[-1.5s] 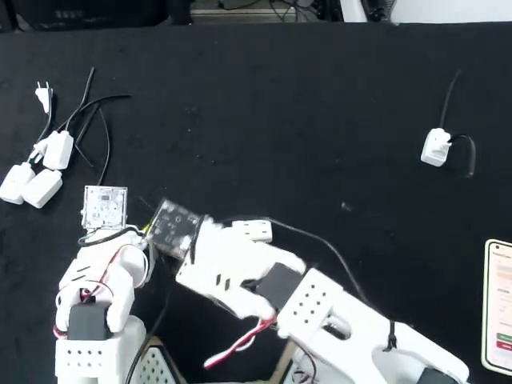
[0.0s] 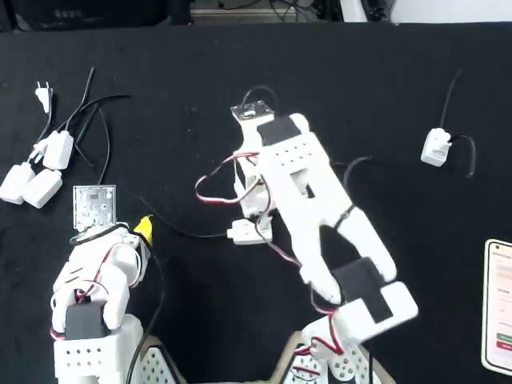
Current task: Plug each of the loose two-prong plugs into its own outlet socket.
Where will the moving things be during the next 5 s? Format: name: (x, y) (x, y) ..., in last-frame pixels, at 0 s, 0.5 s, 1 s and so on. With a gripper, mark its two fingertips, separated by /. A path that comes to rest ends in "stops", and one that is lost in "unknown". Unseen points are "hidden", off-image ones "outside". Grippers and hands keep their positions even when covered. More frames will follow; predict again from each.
white outlet socket with black cord: (251, 231) (251, 231) (252, 232) (252, 232) (252, 232) (249, 231) (249, 230) (249, 230) (249, 231) (252, 228) (256, 220)
left gripper: (150, 217)/(142, 223) (150, 217)/(142, 223) (150, 217)/(142, 223) (150, 217)/(142, 223) (150, 217)/(142, 223) (150, 217)/(142, 223) (150, 217)/(142, 223) (150, 217)/(142, 223) (125, 213)/(117, 219) (106, 211)/(98, 216) (95, 211)/(87, 216)
right gripper: (254, 220)/(262, 210) (256, 221)/(265, 210) (259, 222)/(268, 211) (261, 223)/(269, 212) (259, 222)/(268, 211) (257, 223)/(265, 212) (255, 224)/(264, 213) (243, 227)/(258, 208) (244, 238)/(255, 215) (249, 239)/(259, 215) (253, 232)/(265, 210)

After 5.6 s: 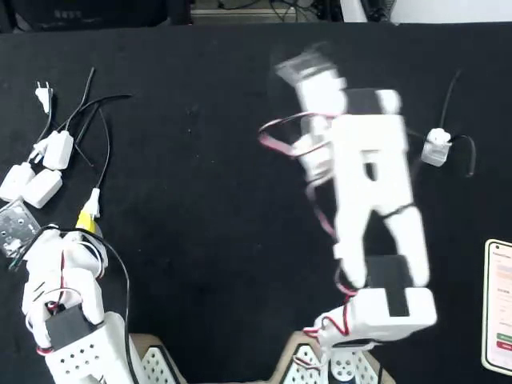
white outlet socket with black cord: hidden (388, 131) (391, 134) (397, 139) (402, 143) stops
white socket and plug pair: (436, 147) hidden hidden hidden (438, 147) (450, 148) hidden hidden hidden (450, 148) (450, 148)
right gripper: (321, 173)/(341, 162) (366, 145)/(388, 144) (388, 137)/(411, 139) (394, 141)/(417, 143) (398, 143)/(425, 147) (398, 141)/(441, 150) (404, 120)/(445, 130) (394, 118)/(433, 125) (335, 162)/(369, 159) (277, 205)/(305, 193) (263, 221)/(288, 207)

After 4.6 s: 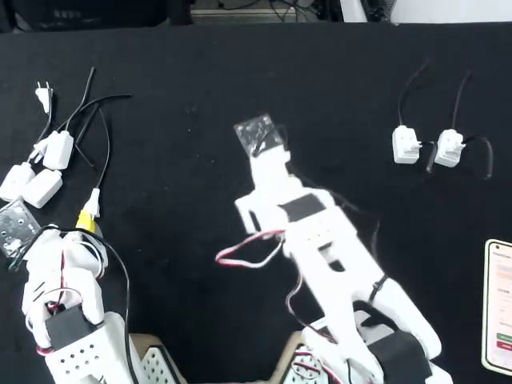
left gripper: (88, 210)/(80, 215) (99, 207)/(90, 212) (110, 203)/(101, 208) (92, 193)/(83, 197) (92, 199)/(81, 200) (77, 195)/(62, 192) (48, 178)/(28, 172) (58, 170)/(34, 162) (65, 177)/(34, 166) (63, 175)/(33, 168) (55, 172)/(30, 170)
right gripper: (266, 214)/(292, 200) (262, 223)/(288, 208) (259, 233)/(283, 217) stops

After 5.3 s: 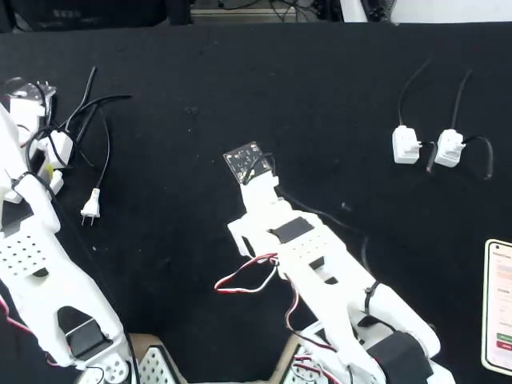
white outlet socket with black cord: (45, 189) (42, 185) (39, 182) (39, 184) (42, 186) (26, 188) (13, 202) (27, 258) (101, 250) (161, 245) (169, 247)
white outlet socket with black cord: (58, 150) (58, 149) (57, 148) (58, 149) (58, 150) (46, 150) (35, 151) (43, 156) stops
white two-prong plug with black cord: (43, 146) (42, 145) (42, 145) (42, 145) (42, 146) (37, 146) (31, 147) stops
left gripper: (53, 173)/(30, 170) (56, 180)/(29, 173) (59, 186)/(28, 176) (61, 189)/(29, 177) (59, 195)/(31, 180) (41, 206)/(16, 190) (28, 224)/(3, 209) (46, 263)/(16, 257) (117, 252)/(89, 246) (174, 242)/(148, 238) (169, 241)/(146, 238)
right gripper: (259, 233)/(283, 217) (259, 233)/(283, 217) (259, 233)/(283, 217) (259, 233)/(283, 217) (259, 233)/(283, 217) (259, 233)/(283, 217) (259, 233)/(283, 217) (259, 233)/(283, 217) (265, 228)/(289, 214) (269, 224)/(295, 212) (270, 223)/(295, 211)

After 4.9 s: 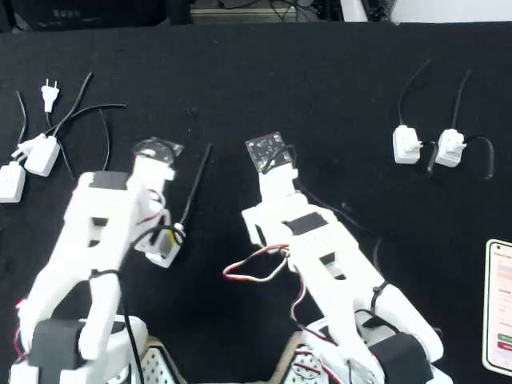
white outlet socket with black cord: (168, 246) (173, 249) (184, 251) (196, 254) (201, 257) (194, 263) hidden hidden hidden (194, 238) (194, 239)
white two-prong plug with black cord: (91, 206) (91, 206) (91, 206) (91, 206) (90, 207) (87, 210) (85, 211) (84, 213) (83, 213) stops
left gripper: (174, 242)/(150, 238) (152, 238)/(134, 235) (160, 224)/(143, 222) (169, 209)/(153, 209) (154, 212)/(152, 205) (106, 241)/(134, 215) (97, 240)/(124, 213) (87, 239)/(114, 212) stops
right gripper: (270, 223)/(295, 211) (270, 223)/(295, 211) (270, 223)/(295, 211) (270, 222)/(295, 210) (270, 223)/(295, 210) (270, 225)/(296, 212) (240, 252)/(260, 233) (210, 279)/(224, 253) (203, 275)/(215, 250) (208, 256)/(218, 231) (210, 256)/(222, 230)

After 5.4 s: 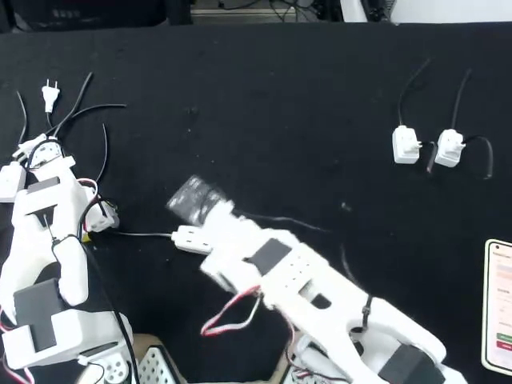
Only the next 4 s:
white two-prong plug with black cord: (80, 215) (79, 216) (76, 219) (74, 220) (74, 220) (73, 220) (51, 215) (80, 213) (165, 221)
left gripper: (86, 239)/(112, 211) (86, 239)/(112, 211) (85, 239)/(112, 211) (79, 227)/(107, 201) (54, 204)/(84, 194) (62, 206)/(87, 202) (47, 210)/(65, 210) (80, 209)/(96, 209) (168, 213)/(183, 215)
right gripper: (212, 259)/(226, 233) (206, 254)/(218, 228) (212, 245)/(224, 221) (234, 240)/(251, 218) (252, 234)/(274, 216) (254, 234)/(276, 216) (254, 234)/(276, 216) (269, 224)/(294, 211) (297, 211)/(324, 204)

